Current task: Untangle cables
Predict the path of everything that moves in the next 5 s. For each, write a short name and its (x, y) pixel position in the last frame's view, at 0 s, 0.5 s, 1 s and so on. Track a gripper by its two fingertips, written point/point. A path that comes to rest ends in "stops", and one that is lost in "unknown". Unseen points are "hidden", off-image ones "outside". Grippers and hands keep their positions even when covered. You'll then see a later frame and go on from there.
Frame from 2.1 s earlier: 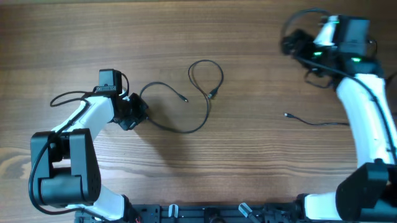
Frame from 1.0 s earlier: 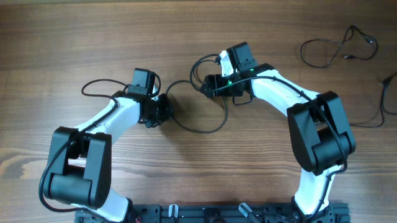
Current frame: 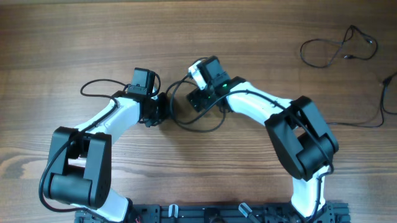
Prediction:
thick black cable: (198, 97) (198, 96) (198, 96) (203, 90) (210, 84) (226, 55) (238, 47) (251, 40) (257, 38) (259, 40) (260, 40)
robot's left gripper: (170, 114)/(173, 113) (170, 114)/(173, 113) (170, 115)/(173, 112) (169, 115)/(173, 112) (158, 118)/(179, 102) (144, 113)/(161, 93) stops
robot's right gripper: (192, 99)/(212, 83) (198, 89)/(202, 85) (200, 93)/(209, 86) (204, 95)/(205, 94) (213, 100)/(213, 100) (243, 47)/(244, 46) (290, 10)/(291, 10) (263, 33)/(264, 33) (265, 40)/(288, 43) (262, 52)/(289, 56) (288, 72)/(324, 76)

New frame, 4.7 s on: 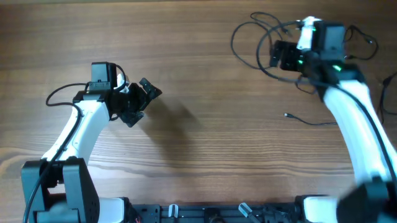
robot's right gripper: (272, 50)/(303, 53) (297, 95)/(335, 98) (304, 151)/(338, 159) (301, 169)/(333, 182) (314, 121)/(350, 127) (303, 110)/(337, 110) (291, 109)/(323, 108) (284, 112)/(317, 107) (278, 116)/(311, 111) (281, 116)/(314, 112) (282, 115)/(317, 112)

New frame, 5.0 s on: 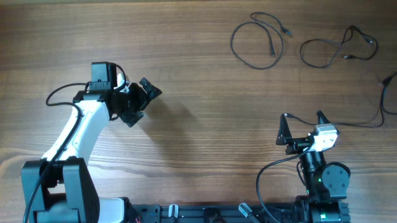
robot's left gripper: (144, 113)/(161, 93) (144, 113)/(161, 93) (144, 113)/(161, 93) (144, 113)/(161, 93) (144, 113)/(161, 93) (140, 117)/(159, 97) (129, 137)/(150, 121) (128, 136)/(149, 128) (119, 119)/(145, 121) (118, 119)/(145, 118) (114, 117)/(146, 120)

